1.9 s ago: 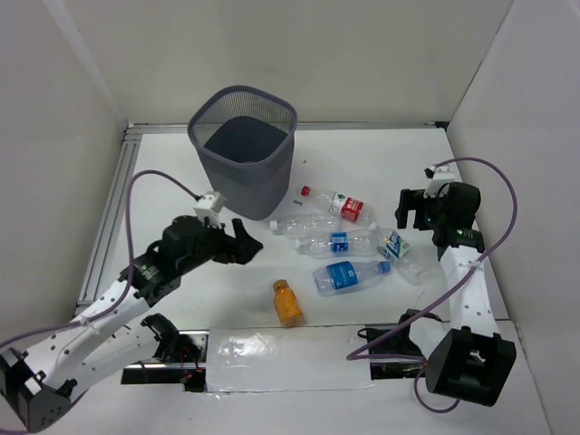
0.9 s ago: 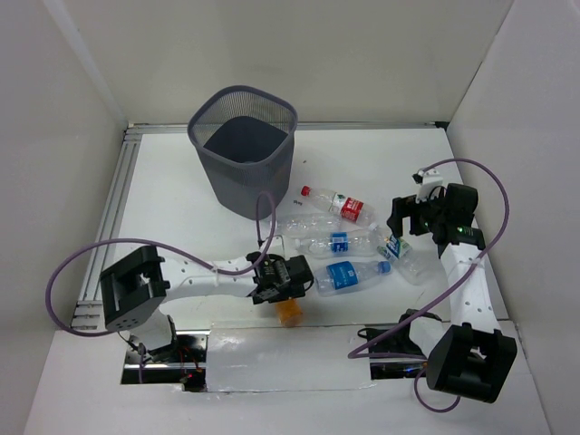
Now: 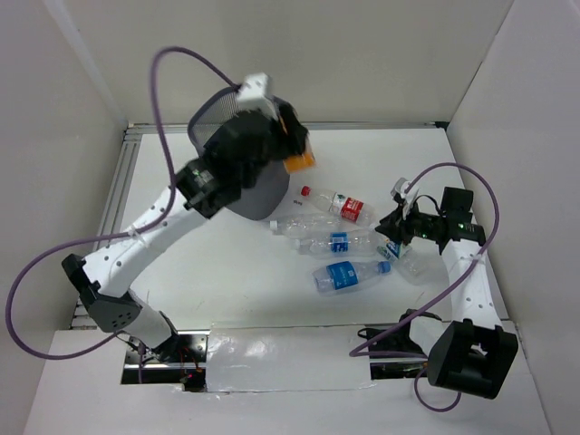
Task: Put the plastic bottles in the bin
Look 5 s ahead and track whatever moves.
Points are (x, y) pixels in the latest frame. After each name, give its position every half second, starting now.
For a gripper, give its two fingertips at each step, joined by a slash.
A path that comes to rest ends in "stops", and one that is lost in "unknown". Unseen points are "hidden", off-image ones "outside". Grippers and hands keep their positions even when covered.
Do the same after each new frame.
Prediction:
small orange bottle: (294, 145) (239, 125) (256, 153) (254, 179) (253, 184) hidden hidden hidden hidden hidden hidden
bottle with blue cap and wide blue label: (350, 275) (351, 278) (354, 282) (335, 233) (269, 106) (233, 145) (245, 167) (254, 176) (254, 176) hidden (254, 176)
bottle with white cap and narrow blue label: (336, 243) (336, 243) (336, 243) (336, 243) (336, 243) (336, 243) (336, 243) (336, 243) (331, 237) (310, 155) (243, 73)
robot's left gripper: (282, 133)/(307, 130) (210, 99)/(244, 87) (253, 165)/(288, 174) (251, 239)/(280, 253) (263, 262)/(288, 280) (289, 255)/(310, 282) (327, 237)/(341, 266) (327, 230)/(336, 251) (330, 243)/(337, 259) (303, 163)/(320, 176) (226, 82)/(248, 84)
robot's right gripper: (375, 228)/(380, 222) (359, 263)/(358, 234) (356, 291)/(347, 265) (345, 251)/(343, 239) (277, 111)/(282, 97) (231, 125)/(243, 97) (398, 139)/(401, 136) (387, 213)/(403, 198) (387, 214)/(404, 199) (396, 209)/(419, 200) (395, 217)/(418, 208)

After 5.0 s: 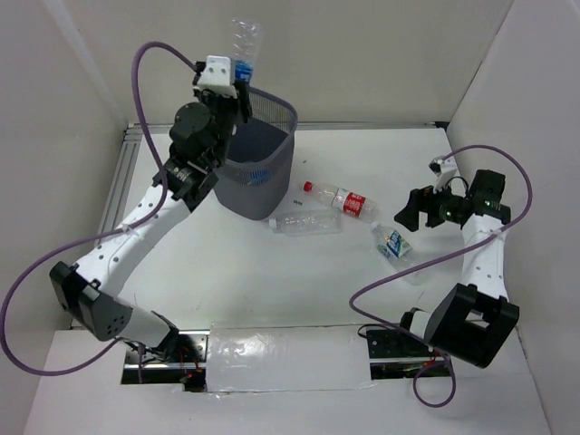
bottle with white cap and narrow blue label: (242, 73) hidden (252, 165) stops
bottle with green and blue label: (401, 254) (401, 254) (401, 254) (333, 153) (252, 125) (226, 154) (227, 160) (227, 160) hidden (227, 160) (227, 160)
clear unlabelled bottle: (306, 222) (306, 222) (306, 222) (306, 222) (306, 222) (306, 222) (308, 222) (313, 215) (265, 115) (244, 147) (244, 155)
robot's left gripper: (226, 82)/(248, 84) (244, 109)/(279, 121) (286, 231)/(305, 259) (288, 257)/(304, 286) (289, 264)/(306, 294) (302, 233)/(318, 261) (298, 209)/(312, 234) (318, 224)/(325, 238) (259, 111)/(277, 120) (220, 99)/(254, 101) (231, 174)/(259, 195)
robot's right gripper: (395, 217)/(418, 208) (379, 244)/(402, 234) (386, 250)/(399, 244) (366, 139)/(380, 124) (236, 121)/(245, 98) (311, 89)/(330, 73) (378, 196)/(399, 184) (377, 198)/(396, 189) (376, 186)/(397, 176) (349, 184)/(367, 168) (337, 201)/(349, 187)

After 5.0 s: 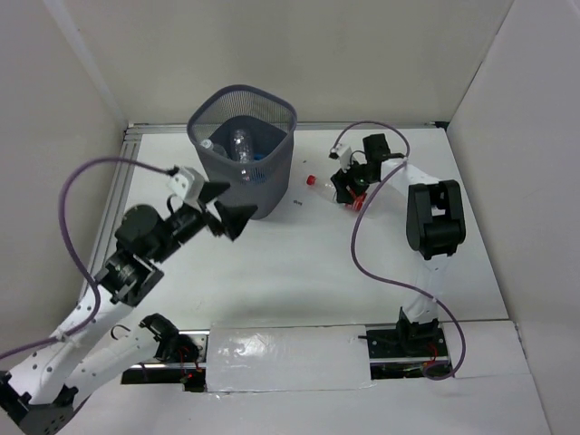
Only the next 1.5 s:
bottle with red cap and red label: (343, 196) (349, 118) (261, 96) (242, 122)
robot's left gripper: (232, 185)/(259, 206) (248, 255)/(272, 270) (255, 267)/(278, 283) (253, 268)/(277, 283)
robot's right gripper: (338, 200)/(348, 188) (351, 142)/(359, 134) (254, 101)/(263, 80) (262, 106)/(283, 81)

